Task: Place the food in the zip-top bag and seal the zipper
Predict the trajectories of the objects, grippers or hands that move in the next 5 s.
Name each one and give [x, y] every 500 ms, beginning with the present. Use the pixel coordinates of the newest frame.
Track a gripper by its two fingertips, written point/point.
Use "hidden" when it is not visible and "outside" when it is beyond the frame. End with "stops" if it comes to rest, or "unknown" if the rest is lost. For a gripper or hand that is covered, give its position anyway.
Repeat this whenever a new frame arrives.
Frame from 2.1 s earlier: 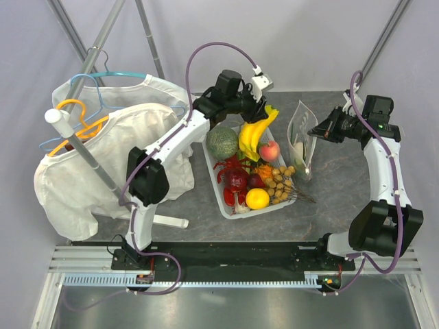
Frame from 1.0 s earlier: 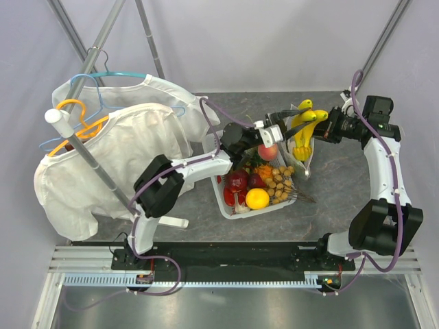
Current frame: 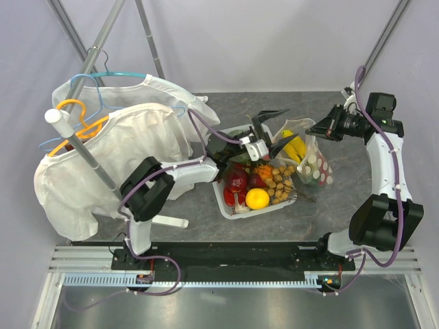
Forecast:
clear dotted zip-top bag: [306, 153] [302, 149] [300, 146] [301, 147] [302, 147] [300, 144] [304, 139] [301, 144] stops
left gripper: [298, 135]/[289, 110] [284, 130]/[281, 118] [276, 135]/[277, 132] [276, 143]/[277, 140] [278, 147]/[278, 145] [286, 134]/[287, 132] [288, 134]/[289, 132] [286, 136]/[288, 133] [288, 140]/[290, 136] [295, 150]/[297, 145] [304, 155]/[305, 150]
right gripper: [305, 133]/[306, 131] [307, 130]/[308, 128] [308, 128]/[309, 126] [308, 128]/[309, 126] [308, 128]/[309, 126] [310, 131]/[311, 129] [315, 125]/[316, 123] [312, 127]/[313, 124] [310, 127]/[311, 125] [306, 128]/[307, 126] [303, 128]/[304, 126]

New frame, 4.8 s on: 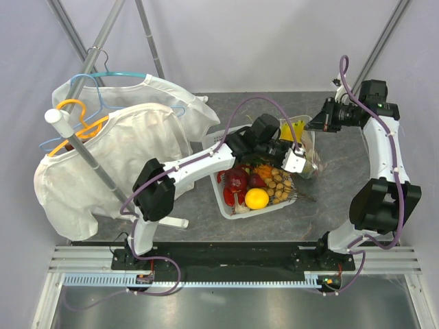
yellow banana bunch: [294, 143] [294, 142] [292, 144] [293, 145] [294, 149] stops
clear dotted zip-top bag: [300, 146] [300, 145] [297, 137] [298, 138] [299, 141] [298, 142] [298, 145] [301, 147] [304, 151] stops
left gripper: [303, 155]/[304, 149] [307, 156]/[308, 151] [297, 129]/[299, 127] [301, 134]/[303, 131] [301, 139]/[303, 137] [300, 141]/[302, 138] [299, 144]/[300, 133] [308, 148]/[313, 136] [314, 148]/[317, 143] [315, 150]/[318, 146] [311, 148]/[313, 144]
right gripper: [304, 128]/[305, 126] [303, 127]/[303, 125] [319, 134]/[317, 129] [322, 152]/[317, 146] [317, 150]/[313, 145] [314, 144]/[311, 140] [315, 145]/[313, 142] [313, 151]/[312, 148] [317, 153]/[315, 150] [320, 155]/[319, 152] [320, 155]/[319, 152]

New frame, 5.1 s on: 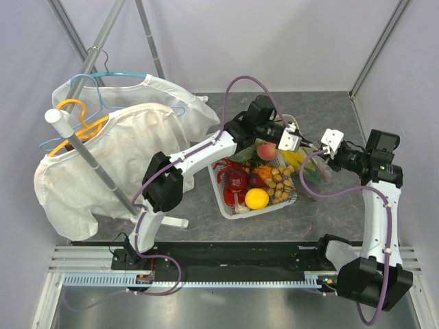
yellow banana bunch: [294, 152] [292, 150] [292, 147] [293, 144] [306, 151] [323, 140] [326, 122] [316, 149] stops
clear dotted zip-top bag: [305, 154] [304, 154] [304, 150] [304, 146] [315, 149] [329, 134] [327, 118] [321, 145] stops
left gripper: [310, 147]/[313, 144] [294, 134]/[296, 132] [285, 125]/[287, 122] [276, 115]/[278, 113] [270, 112]/[270, 98] [269, 110]/[268, 87] [271, 112]/[268, 85] [274, 124]/[273, 97] [281, 137]/[287, 132] [288, 146]/[295, 132] [266, 144]/[275, 122]
right gripper: [320, 155]/[319, 152] [322, 155]/[321, 152] [328, 150]/[327, 148] [333, 146]/[332, 143] [342, 138]/[341, 135] [352, 116]/[351, 113] [350, 102]/[349, 99] [352, 163]/[352, 155] [359, 181]/[356, 170] [370, 190]/[353, 177] [344, 146]/[329, 135]

